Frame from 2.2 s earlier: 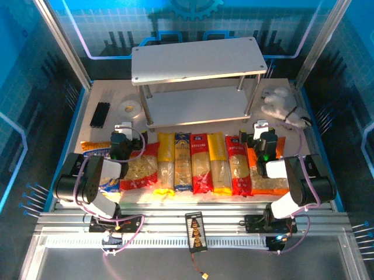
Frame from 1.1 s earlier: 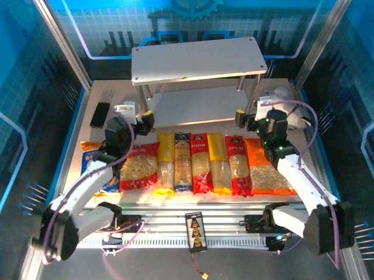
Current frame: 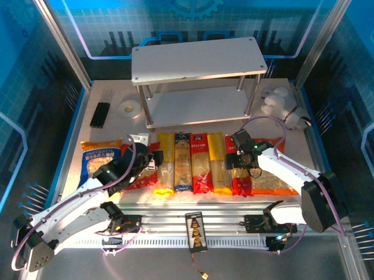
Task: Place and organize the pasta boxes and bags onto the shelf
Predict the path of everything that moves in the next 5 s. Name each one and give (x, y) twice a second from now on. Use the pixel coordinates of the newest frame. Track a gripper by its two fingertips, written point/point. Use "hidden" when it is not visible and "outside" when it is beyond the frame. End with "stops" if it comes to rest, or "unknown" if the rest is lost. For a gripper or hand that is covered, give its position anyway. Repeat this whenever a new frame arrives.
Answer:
red spaghetti bag: (238, 165) (238, 165) (238, 165) (237, 162) (237, 151) (234, 134) (230, 117) (227, 105) stops
robot's right gripper: (230, 163)/(249, 162) (230, 166)/(249, 166) (230, 168)/(248, 168) (237, 166)/(239, 166) (238, 159)/(241, 159) (229, 126)/(232, 125) (227, 114)/(230, 113) (228, 107)/(231, 106) (225, 107)/(231, 105) (222, 104)/(237, 102) (223, 123)/(240, 121)

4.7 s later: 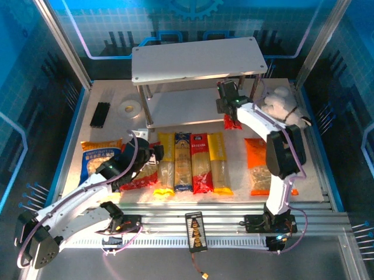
yellow spaghetti bag: (219, 163) (219, 163) (219, 163) (220, 164) (221, 162) (222, 160) (221, 151) (217, 130) (212, 110) (213, 106) (212, 107)
robot's left gripper: (145, 146)/(159, 147) (149, 151)/(163, 152) (153, 159)/(168, 160) (155, 159)/(170, 159) (154, 158)/(170, 159) (154, 158)/(170, 158) (155, 157)/(170, 157) stops
robot's right gripper: (224, 105)/(239, 102) (219, 149)/(236, 147) (215, 171)/(234, 169) (211, 173)/(230, 171) (214, 173)/(229, 171) (221, 171)/(223, 170) (221, 160)/(224, 160) (212, 126)/(215, 125) (211, 113)/(214, 113) (214, 114)/(217, 113) (211, 111)/(220, 110)

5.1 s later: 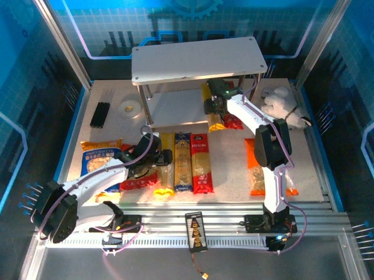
robot's left gripper: (153, 155)/(168, 155) (156, 156)/(170, 157) (162, 161)/(176, 162) (155, 164)/(169, 163) (144, 164)/(159, 161) (156, 157)/(171, 157) (158, 162)/(174, 163) (158, 165)/(174, 166) (163, 164)/(171, 164) (165, 163)/(172, 163) (170, 152)/(170, 152)
robot's right gripper: (209, 109)/(221, 108) (215, 112)/(230, 112) (219, 136)/(234, 136) (221, 136)/(237, 135) (222, 136)/(238, 135) (222, 136)/(239, 135) (221, 136)/(239, 136) (225, 137)/(242, 137) stops

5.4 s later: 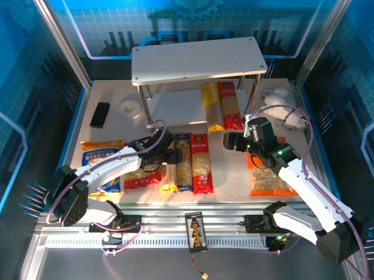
yellow spaghetti bag: (169, 163) (169, 163) (169, 160) (167, 159) (166, 143) (165, 119) (165, 112) stops
robot's left gripper: (165, 157)/(178, 157) (163, 166)/(177, 166) (170, 162)/(171, 162) (165, 164)/(167, 165) (166, 149)/(167, 149) (165, 121)/(167, 121) (164, 115)/(166, 115) (164, 113)/(166, 113) (158, 112)/(167, 112) (158, 115)/(169, 116) (168, 145)/(182, 147)

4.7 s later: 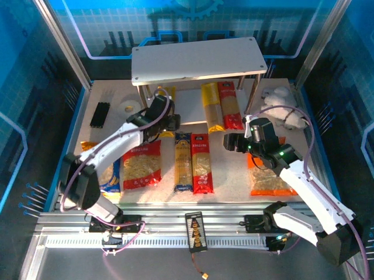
dark blue spaghetti bag: (183, 162) (183, 162) (183, 162) (186, 160) (190, 157) (188, 159) (185, 154) (184, 133) (183, 113) (183, 110) (183, 108)
robot's left gripper: (162, 119)/(175, 120) (166, 158)/(181, 160) (171, 165)/(187, 166) (175, 166)/(191, 167) (188, 162)/(189, 162) (189, 162)/(190, 162) (183, 159)/(184, 159) (178, 134)/(180, 134) (182, 117)/(184, 117) (182, 114)/(183, 114) (182, 113)/(183, 113)

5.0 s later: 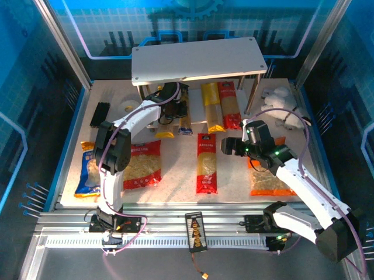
red spaghetti bag: (207, 163) (207, 163) (207, 163) (207, 163) (207, 163) (207, 163) (206, 163) (206, 163) (207, 170) (211, 163) (206, 142)
robot's left gripper: (182, 113)/(183, 113) (177, 113)/(185, 111) (174, 115)/(183, 114) (177, 118)/(187, 119) (163, 164)/(172, 166) (159, 164)/(169, 165) (156, 165)/(166, 167) (155, 166)/(166, 167) (159, 163)/(170, 164) (161, 158)/(172, 160) (160, 157)/(172, 159)
robot's right gripper: (224, 143)/(243, 144) (224, 143)/(242, 144) (223, 145)/(241, 144) (215, 156)/(233, 154) (208, 172)/(228, 169) (198, 169)/(218, 167) (197, 168)/(217, 167) (203, 168)/(210, 168) (207, 174)/(210, 174) (211, 169)/(214, 169) (205, 134)/(208, 134)

